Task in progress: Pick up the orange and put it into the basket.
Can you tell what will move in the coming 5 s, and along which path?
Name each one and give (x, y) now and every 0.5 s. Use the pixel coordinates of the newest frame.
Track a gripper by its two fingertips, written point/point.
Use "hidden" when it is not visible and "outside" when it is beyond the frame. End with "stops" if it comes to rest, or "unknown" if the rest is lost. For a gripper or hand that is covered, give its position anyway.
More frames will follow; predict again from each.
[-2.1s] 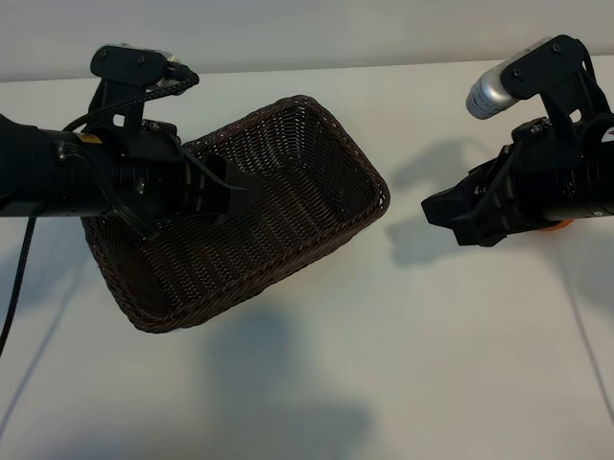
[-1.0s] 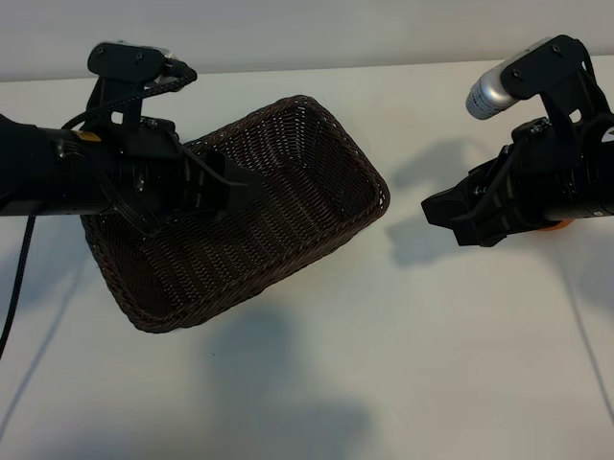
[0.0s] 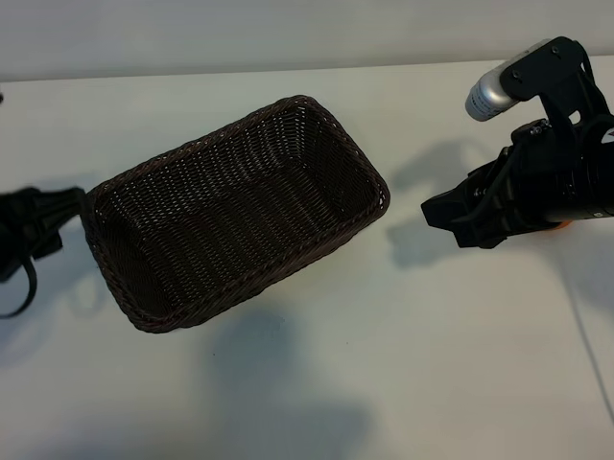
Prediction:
dark brown wicker basket: (236, 215) (236, 215) (236, 215) (236, 215) (239, 216) (254, 218) (265, 212) (252, 194) (245, 176) (264, 165) (306, 156)
robot's left gripper: outside/(47, 227) (59, 261)/(104, 237) (100, 273)/(141, 251) (103, 269)/(142, 246) (113, 278)/(151, 255) (137, 263)/(160, 249) (160, 241)/(180, 225) (133, 205)/(146, 188) (123, 193)/(134, 176) (130, 149)/(142, 133) (190, 157)/(205, 143)

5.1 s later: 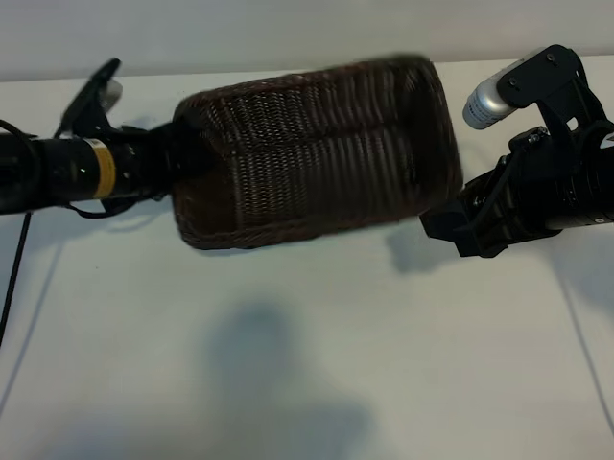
dark brown wicker basket: (317, 154) (325, 129) (332, 126) (340, 123) (341, 135) (326, 149) (310, 161) (305, 164) (303, 170) (306, 184) (310, 198)
robot's left gripper: (199, 165)/(210, 154) (214, 167)/(222, 159) (219, 131)/(226, 123) (221, 142)/(228, 135) (221, 159)/(229, 154) (211, 176)/(219, 171) (194, 180)/(202, 176) (193, 181)/(200, 176) (190, 184)/(198, 180) (193, 185)/(200, 181) (191, 188)/(206, 179)
robot's right gripper: (430, 223)/(468, 197) (430, 223)/(468, 197) (430, 229)/(467, 202) (430, 229)/(467, 202) (430, 234)/(467, 207) (429, 235)/(466, 209) (438, 215)/(479, 190) (442, 213)/(482, 188) stops

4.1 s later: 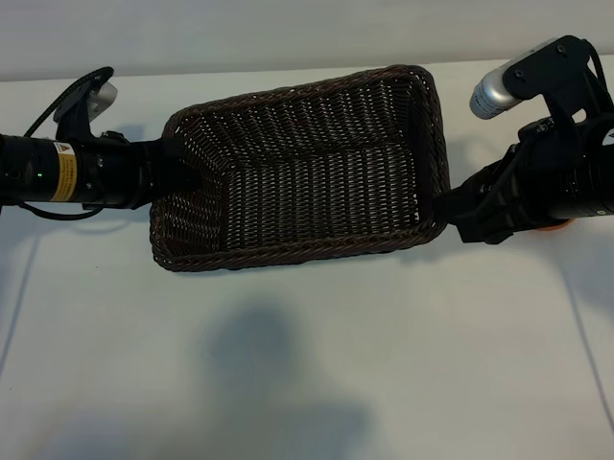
dark brown wicker basket: (302, 172) (306, 186) (311, 200) (315, 214) stops
robot's left gripper: (190, 184)/(198, 180) (193, 185)/(200, 181) (191, 187)/(206, 178) (190, 187)/(211, 174) (144, 139)/(166, 124) (83, 49)/(110, 36) outside outside outside outside outside

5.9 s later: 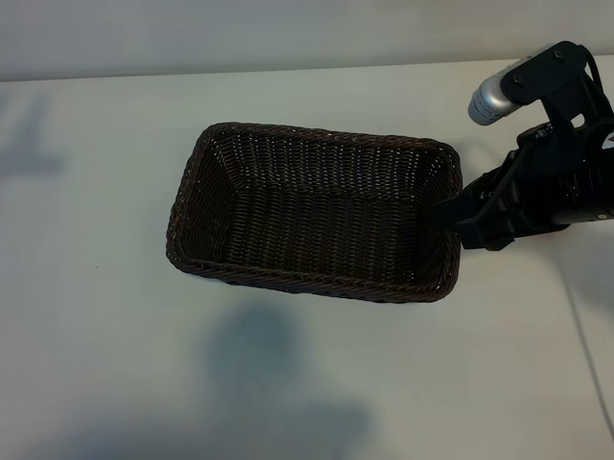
robot's right gripper: (442, 215)/(483, 190) (442, 210)/(483, 185) (442, 209)/(483, 184) (442, 207)/(484, 182) (443, 206)/(484, 181) (443, 205)/(484, 181) (442, 211)/(483, 186) (442, 213)/(483, 188) (451, 199)/(494, 174) (493, 174)/(542, 149) (495, 178)/(543, 153)

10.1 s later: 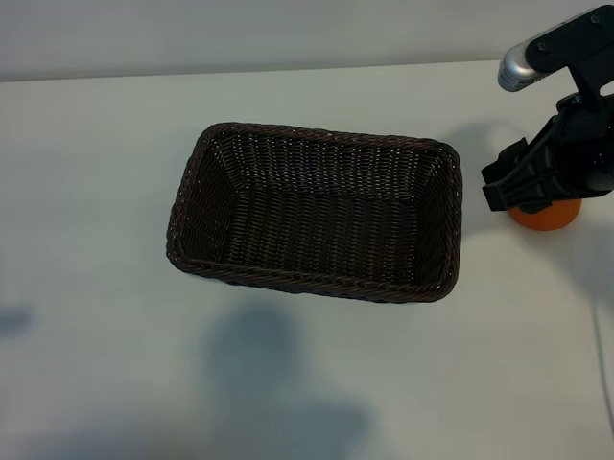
robot's right gripper: (494, 178)/(543, 154) (494, 177)/(543, 153) (494, 176)/(542, 152) (494, 176)/(542, 152) (494, 176)/(542, 152) (488, 166)/(537, 144) (482, 151)/(532, 131) (523, 150)/(574, 135) (497, 171)/(545, 161) (526, 154)/(577, 145) (523, 190)/(554, 183)

